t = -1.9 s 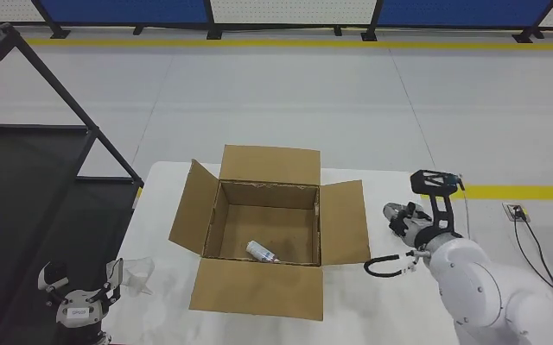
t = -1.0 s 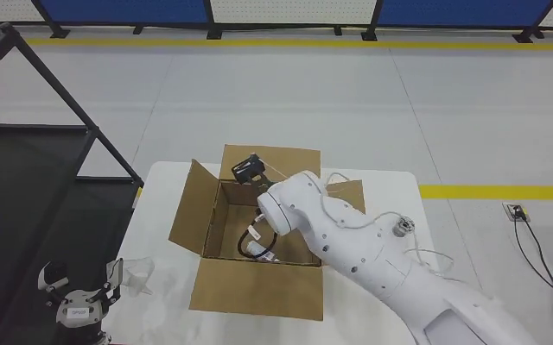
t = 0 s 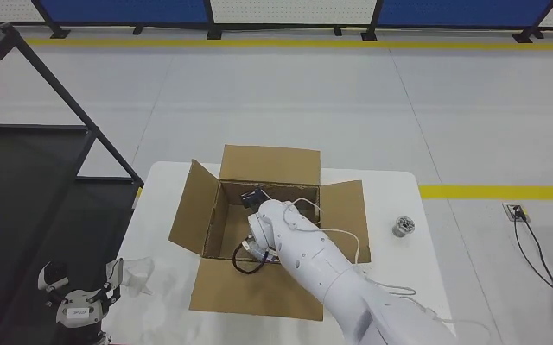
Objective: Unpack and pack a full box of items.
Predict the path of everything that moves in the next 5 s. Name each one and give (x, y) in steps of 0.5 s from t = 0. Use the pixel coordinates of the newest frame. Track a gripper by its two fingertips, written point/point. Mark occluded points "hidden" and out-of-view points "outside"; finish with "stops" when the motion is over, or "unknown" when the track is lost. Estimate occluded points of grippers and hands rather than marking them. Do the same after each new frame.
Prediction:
robot's right gripper: (266, 232)/(275, 228) (247, 234)/(288, 217) (228, 214)/(270, 193) (237, 218)/(289, 193) (258, 221)/(312, 197) (383, 182)/(436, 206) (393, 212)/(439, 237) (387, 214)/(427, 237) (401, 205)/(417, 215) (367, 167)/(388, 173) (270, 206)/(291, 199)

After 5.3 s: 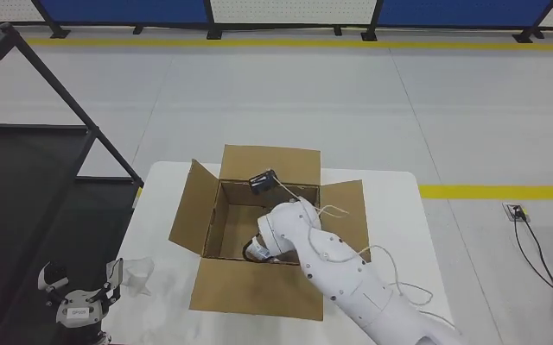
piece of clear tape: (133, 274) (133, 274) (133, 274) (133, 274) (126, 271) (123, 265) (130, 259) (128, 259) (126, 259) (124, 259) (118, 259)
robot's left gripper: (42, 266)/(123, 262) (42, 266)/(123, 262) (42, 266)/(123, 262) (42, 266)/(123, 262) (34, 265)/(116, 257) (29, 259)/(112, 250) (40, 250)/(121, 244) (39, 250)/(120, 242) (30, 255)/(111, 245) stops
robot's right gripper: (275, 216)/(293, 208) (277, 229)/(296, 222) (266, 225)/(300, 214) (255, 213)/(302, 200) (252, 229)/(300, 205) (311, 193)/(351, 193) (339, 200)/(368, 214) (301, 210)/(326, 209) (259, 213)/(291, 211) (254, 220)/(289, 214) (255, 221)/(293, 215)

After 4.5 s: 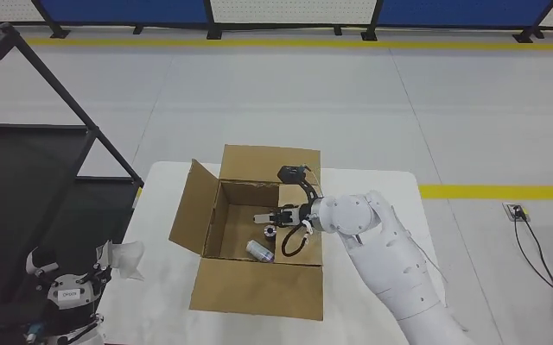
piece of clear tape: (124, 259) (118, 259) (113, 259) (113, 261) (121, 263) (129, 266) (168, 259) (188, 258) (186, 258) (150, 252) (113, 262)
robot's left gripper: (30, 252)/(112, 243) (30, 253)/(112, 244) (23, 253)/(107, 243) (11, 257)/(96, 243) (20, 261)/(102, 247) (44, 252)/(121, 245) (113, 225)/(180, 238) (145, 225)/(206, 245) (151, 228)/(212, 249) (57, 233)/(143, 234) (26, 246)/(115, 242)
robot's right gripper: (254, 220)/(289, 214) (255, 221)/(293, 215) (240, 207)/(279, 196) (227, 218)/(266, 201) (154, 229)/(200, 198) (137, 230)/(186, 200) (151, 220)/(191, 194) (163, 241)/(200, 210) (179, 223)/(220, 211) (194, 223)/(234, 219) (202, 230)/(243, 224)

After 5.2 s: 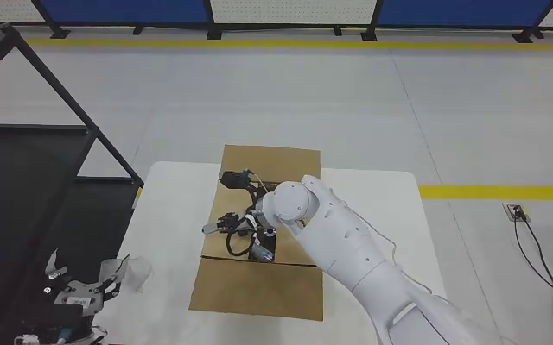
cardboard box: (262, 229) (262, 229) (262, 229) (262, 224) (263, 217) (264, 215) (264, 215) (264, 215) (264, 215) (263, 219) (262, 225)
piece of clear tape: (127, 273) (151, 304) (177, 310) (182, 301) (183, 283) (184, 265) (185, 257) (186, 252) (189, 250) (190, 245) (191, 240)
robot's left gripper: (49, 251)/(131, 258) (105, 264)/(165, 289) (148, 268)/(196, 300) (142, 263)/(198, 294) (131, 246)/(197, 270) (132, 230)/(198, 250) (136, 221)/(200, 242) (138, 214)/(200, 234) (141, 213)/(202, 233) (147, 207)/(205, 227) (151, 200)/(208, 219)
robot's right gripper: (203, 231)/(243, 226) (204, 231)/(244, 228) (201, 225)/(239, 222) (207, 197)/(241, 196) (246, 144)/(270, 159) (281, 125)/(298, 149) (321, 123)/(332, 157) (310, 138)/(325, 169) (309, 134)/(318, 163) (299, 141)/(310, 162) (292, 153)/(301, 176)

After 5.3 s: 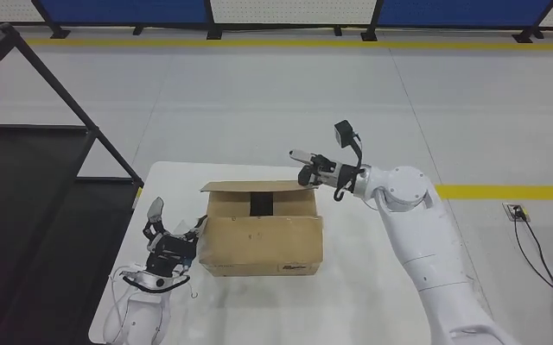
piece of clear tape: (191, 237) (186, 233) (182, 229) (175, 226) (157, 232) (134, 233) (151, 208) (157, 200) (165, 196) (179, 193) (218, 189)
robot's left gripper: (151, 198)/(208, 218) (150, 195)/(207, 213) (159, 194)/(212, 212) (96, 195)/(174, 200) (80, 201)/(138, 199) (71, 200)/(120, 200) (86, 188)/(124, 168) (94, 186)/(130, 165) (109, 187)/(140, 160) (132, 186)/(161, 156) (173, 180)/(207, 151)
robot's right gripper: (291, 153)/(301, 176) (281, 161)/(292, 199) (273, 179)/(289, 214) (279, 193)/(296, 218) (282, 195)/(294, 216) (285, 188)/(294, 210) (285, 186)/(295, 206) (291, 187)/(294, 206) (289, 190)/(296, 211) (277, 206)/(284, 213) (271, 220)/(279, 212)

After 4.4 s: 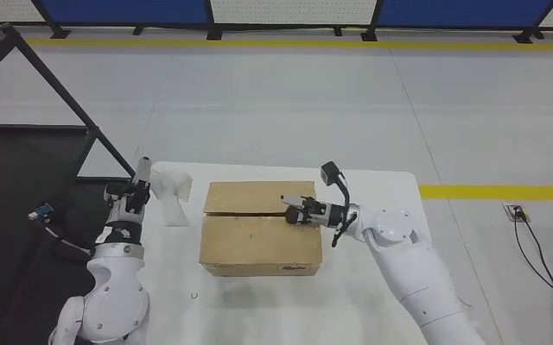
piece of clear tape: (171, 194) (210, 190) (250, 186) (264, 188) (264, 184) (265, 193) (266, 188) (262, 183) (257, 180) stops
robot's left gripper: (120, 189)/(147, 159) (173, 180)/(207, 151) (198, 185)/(235, 157) (214, 186)/(254, 160) (211, 182)/(252, 155) (199, 181)/(237, 151) (171, 185)/(200, 150) (156, 205)/(174, 171) (216, 223)/(245, 202) (232, 231)/(254, 206) (246, 217)/(249, 197)
robot's right gripper: (283, 198)/(288, 213) (271, 220)/(279, 211) (267, 227)/(276, 205) (271, 220)/(280, 198) (270, 205)/(271, 203) (279, 196)/(279, 196) (282, 185)/(282, 185) (272, 178)/(273, 178) stops

